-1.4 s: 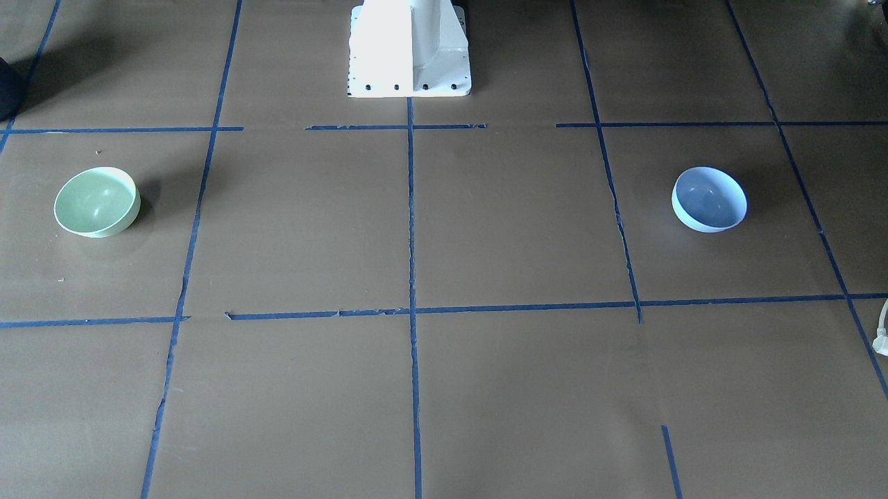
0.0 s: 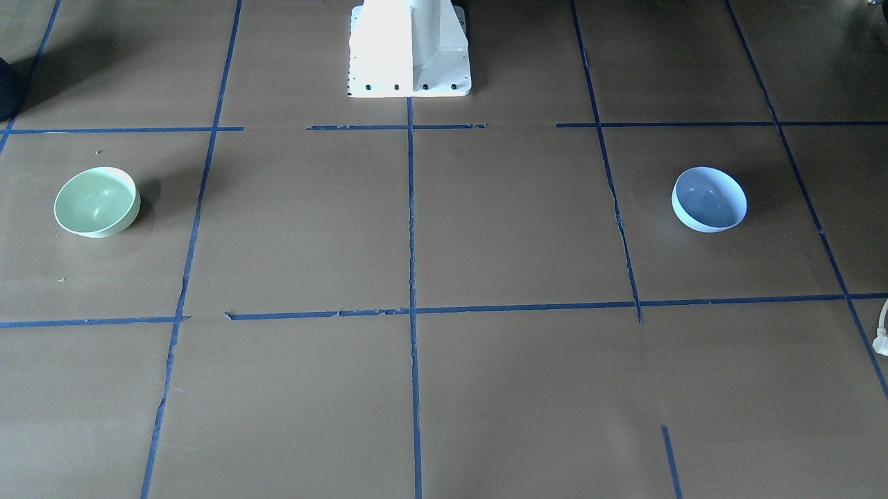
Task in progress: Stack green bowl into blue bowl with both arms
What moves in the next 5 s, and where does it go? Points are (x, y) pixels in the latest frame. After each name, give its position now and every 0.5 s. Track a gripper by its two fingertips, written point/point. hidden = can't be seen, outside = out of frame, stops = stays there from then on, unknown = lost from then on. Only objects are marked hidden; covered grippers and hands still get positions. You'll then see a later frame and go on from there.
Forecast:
blue bowl: (709, 200) (709, 200) (709, 200) (677, 205) (615, 215) (553, 225) (483, 220) (415, 211) (407, 213) stops
robot's left gripper: outside (873, 200)/(825, 199) (779, 208)/(738, 210) (749, 207)/(713, 209) (725, 211)/(717, 211) (620, 236)/(618, 236) (470, 220)/(468, 220) (444, 217)/(442, 217) (442, 218)/(428, 216) (475, 219)/(431, 214) (507, 227)/(462, 224)
robot's right gripper: outside outside outside outside outside outside outside outside outside outside (54, 216)/(7, 224)

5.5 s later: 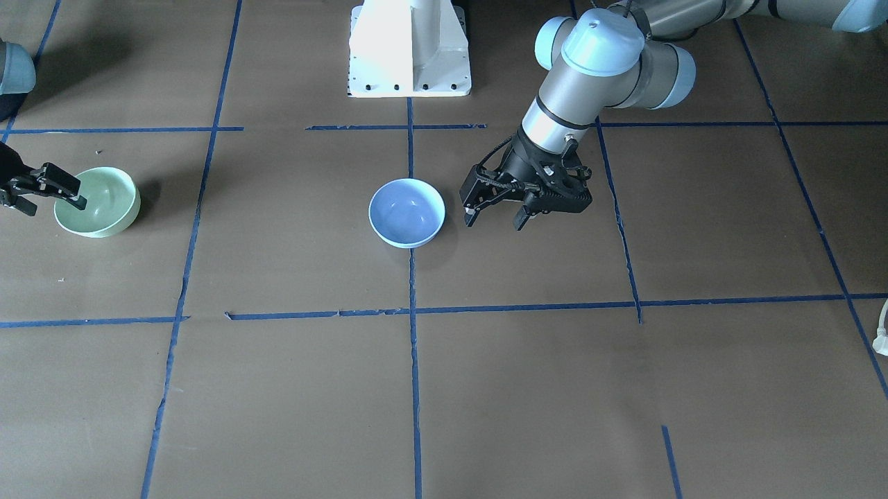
green bowl: (97, 202) (137, 197) (178, 192) (245, 189) (339, 188) (404, 190) (404, 199) (405, 208) stops
robot's left gripper: (511, 230)/(467, 227) (517, 234)/(472, 231) (532, 236)/(486, 233) (562, 223)/(515, 217) (567, 224)/(521, 218) (567, 225)/(520, 219) (567, 225)/(520, 220) (570, 227)/(523, 223) (599, 233)/(555, 231) (740, 241)/(693, 233) outside/(877, 222)
robot's right gripper: (84, 207)/(38, 213) (83, 202)/(56, 206) (110, 198)/(108, 199) (267, 195)/(265, 195) (371, 183)/(369, 183) (378, 191)/(376, 191) (381, 197)/(379, 197) (393, 198)/(366, 199) (337, 188)/(294, 188) (122, 229)/(72, 232) outside

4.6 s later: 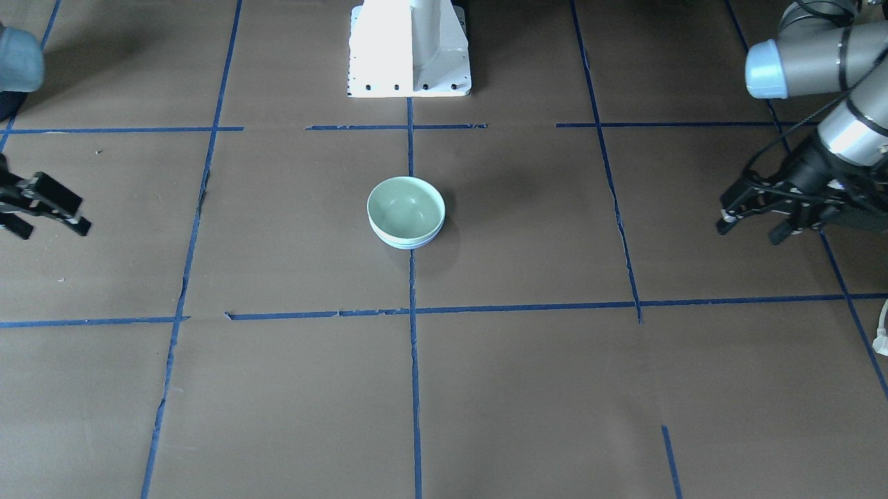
robot's left gripper: (763, 242)/(716, 233) outside outside outside outside outside outside outside outside outside outside
robot's right gripper: (91, 231)/(39, 235) outside outside outside outside outside outside outside outside outside outside

